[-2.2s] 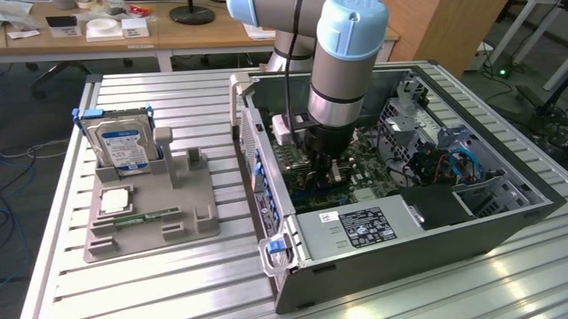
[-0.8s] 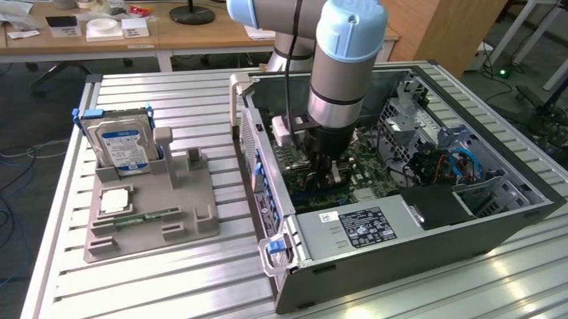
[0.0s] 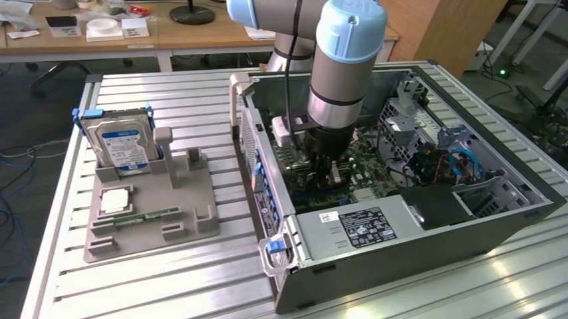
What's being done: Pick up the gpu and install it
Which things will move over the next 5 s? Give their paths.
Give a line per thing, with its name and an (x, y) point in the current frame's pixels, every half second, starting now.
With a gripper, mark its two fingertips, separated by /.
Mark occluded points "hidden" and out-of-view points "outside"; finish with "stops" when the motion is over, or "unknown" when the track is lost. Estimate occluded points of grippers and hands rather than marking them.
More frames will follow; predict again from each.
gripper: (314, 184)/(317, 191) (314, 184)/(317, 191) (314, 183)/(317, 190) (314, 178)/(319, 189) (316, 175)/(320, 185) (318, 170)/(322, 181) (320, 166)/(324, 176) stops

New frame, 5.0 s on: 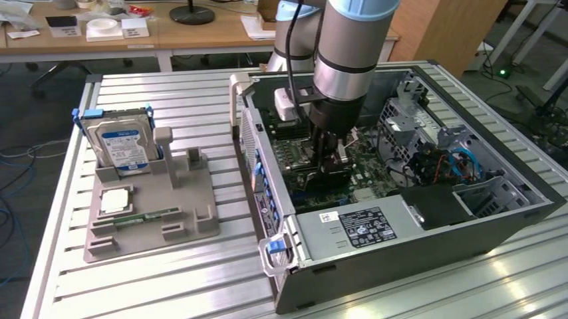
gripper: (316, 166)/(321, 176) (316, 166)/(321, 176) (318, 170)/(319, 172) (318, 171)/(319, 171) (318, 171)/(319, 171) (317, 171)/(317, 171) (311, 172)/(311, 172) (310, 172)/(310, 172) (308, 171)/(308, 171) (304, 171)/(304, 171) (302, 171)/(302, 172)

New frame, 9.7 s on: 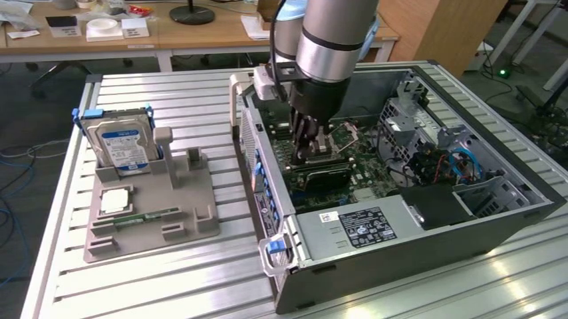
gripper: (296, 163)/(296, 163) (291, 164)/(291, 164) (287, 165)/(287, 165) (284, 165)/(284, 166) (278, 166)/(278, 167) (278, 167)/(278, 167) (281, 167)/(281, 167) (284, 167)/(284, 167) (289, 166)/(289, 167) (297, 165)/(297, 165) (297, 167)/(297, 167)

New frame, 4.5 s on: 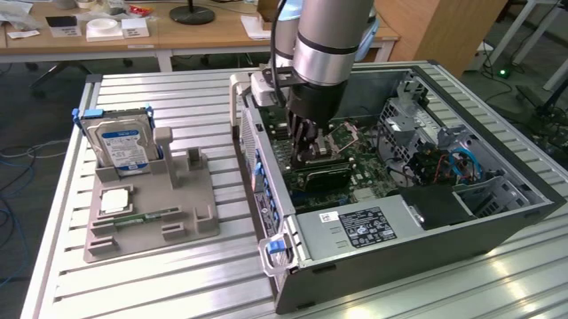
gripper: (297, 165)/(297, 165) (297, 167)/(297, 167) (296, 168)/(296, 168) (297, 170)/(297, 170) (296, 172)/(296, 172) stops

